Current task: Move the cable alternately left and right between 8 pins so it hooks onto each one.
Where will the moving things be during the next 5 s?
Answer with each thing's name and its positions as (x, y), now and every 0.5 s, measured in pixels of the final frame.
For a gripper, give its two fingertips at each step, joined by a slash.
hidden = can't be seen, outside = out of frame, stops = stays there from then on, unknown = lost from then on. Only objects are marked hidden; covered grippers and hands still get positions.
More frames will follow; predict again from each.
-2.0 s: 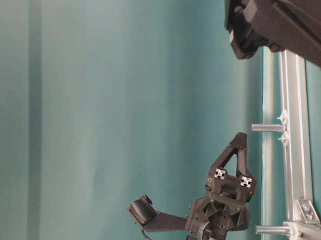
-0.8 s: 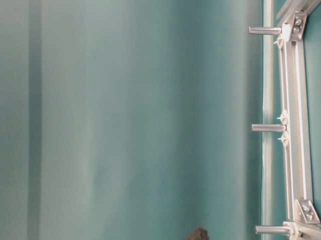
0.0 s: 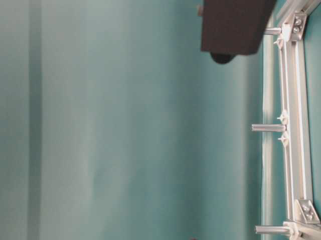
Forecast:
white cable: hidden hidden hidden (314, 107) hidden hidden hidden hidden hidden (288, 229) hidden
robot's right gripper: outside outside outside outside outside outside outside outside outside (311, 238)/(308, 220) (283, 237)/(281, 223)

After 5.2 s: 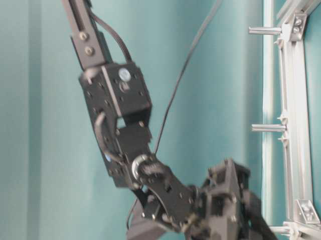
white cable: hidden hidden (270, 235) (270, 226) (268, 214) (266, 202) (275, 195) (282, 191) (298, 196) (303, 208) (301, 211)
robot's right gripper: outside outside outside/(256, 230) (263, 221)/(262, 210) (272, 205)/(271, 193) (263, 183)/(261, 172) (281, 166)/(279, 154) (291, 160)/(289, 148) (317, 167)/(313, 153) (317, 191)/(314, 177) (313, 210)/(308, 198)

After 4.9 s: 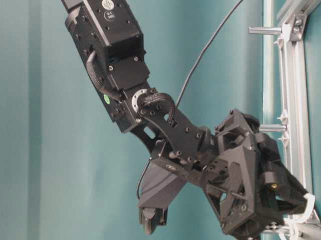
white cable: (302, 218) (299, 177) (289, 146) (277, 135) (265, 118) (263, 123) (266, 127) (271, 125) (273, 124) stops
robot's right gripper: (315, 209)/(310, 196) (319, 143)/(314, 131) (304, 66)/(299, 56) (274, 43)/(268, 37) (252, 29)/(245, 29) (247, 39)/(240, 41) (236, 51)/(229, 52) (252, 39)/(245, 40) (263, 18)/(257, 18) (269, 14)/(263, 14) (267, 17)/(263, 15)

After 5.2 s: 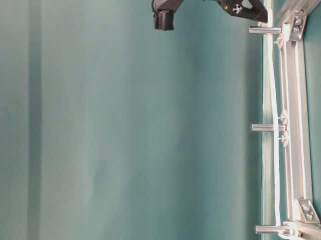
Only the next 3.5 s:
robot's right gripper: (273, 14)/(269, 11) (267, 19)/(266, 13) (272, 16)/(272, 8) (279, 10)/(280, 1) (279, 8)/outside (283, 6)/outside (255, 12)/outside unknown

